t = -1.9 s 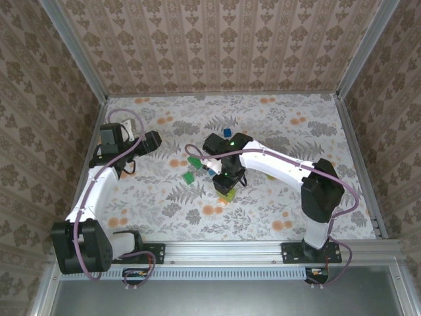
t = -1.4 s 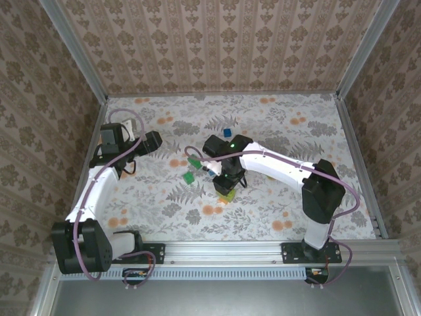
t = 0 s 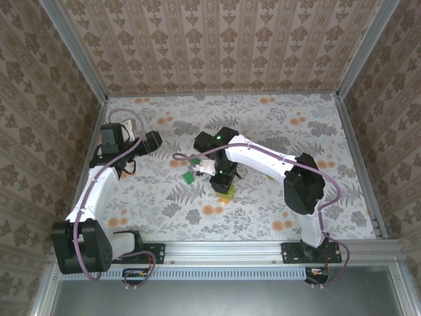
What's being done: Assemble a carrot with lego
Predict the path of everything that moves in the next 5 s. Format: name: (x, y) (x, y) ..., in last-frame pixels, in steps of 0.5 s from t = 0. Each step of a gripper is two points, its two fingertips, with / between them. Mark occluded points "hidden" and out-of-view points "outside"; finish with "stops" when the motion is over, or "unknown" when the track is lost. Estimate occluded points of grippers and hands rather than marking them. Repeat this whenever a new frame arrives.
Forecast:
robot's left gripper: (139, 146)/(158, 138) (139, 146)/(158, 138) (140, 146)/(159, 138) (157, 148)/(173, 147) (184, 164)/(198, 176) (189, 165)/(203, 180) (192, 167)/(206, 182) (194, 167)/(207, 183) (204, 172)/(214, 189) (216, 184)/(222, 207) (215, 176)/(221, 199)
robot's right gripper: (223, 191)/(226, 184) (226, 194)/(229, 185) (222, 191)/(229, 174) (259, 168)/(278, 159) (265, 175)/(282, 169) (263, 179)/(278, 173) (265, 176)/(276, 172) (265, 175)/(274, 173) (264, 175)/(272, 173) (262, 175)/(269, 173) (262, 175)/(268, 174)

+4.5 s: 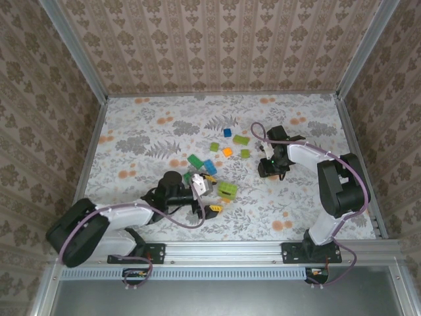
robot's left gripper: (216, 184)/(222, 207) (215, 176)/(221, 199) (223, 177)/(226, 200) (226, 178)/(227, 197) (228, 181)/(228, 195) (230, 185)/(230, 195) (227, 190)/(228, 200) (225, 186)/(227, 202) (229, 189)/(229, 197) stops
robot's right gripper: (262, 175)/(269, 173) (262, 175)/(268, 174) (261, 175)/(268, 174) (261, 176)/(267, 175) (261, 176)/(267, 175) (261, 176)/(267, 175) (261, 178)/(267, 178) (262, 181)/(268, 181) (262, 182)/(268, 181) (257, 184)/(263, 183) (243, 184)/(250, 184)

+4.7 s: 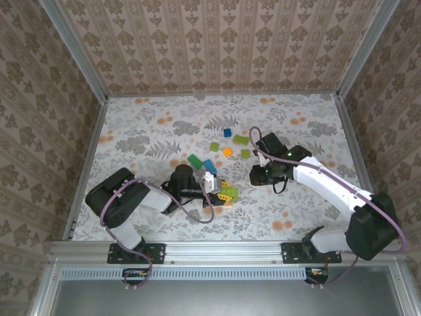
lime and orange lego stack: (228, 196) (230, 193) (230, 191) (232, 190) (233, 189) stops
robot's left gripper: (230, 190)/(231, 198) (231, 189)/(232, 197) (232, 187)/(233, 195) (234, 185)/(234, 193) (235, 185)/(235, 192) stops
robot's right gripper: (254, 181)/(260, 180) (240, 186)/(247, 185) (238, 188)/(245, 187) (239, 188)/(246, 187) (238, 185)/(245, 184) stops

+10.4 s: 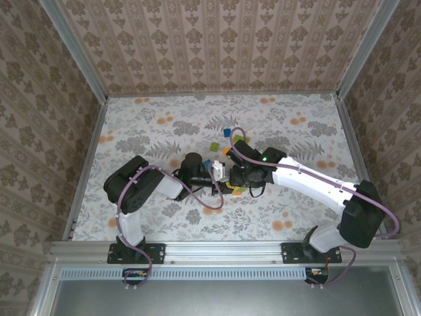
robot's right gripper: (235, 181)/(246, 181) (236, 180)/(245, 180) (238, 180)/(245, 180) (240, 176)/(247, 176) (247, 179)/(253, 180) stops

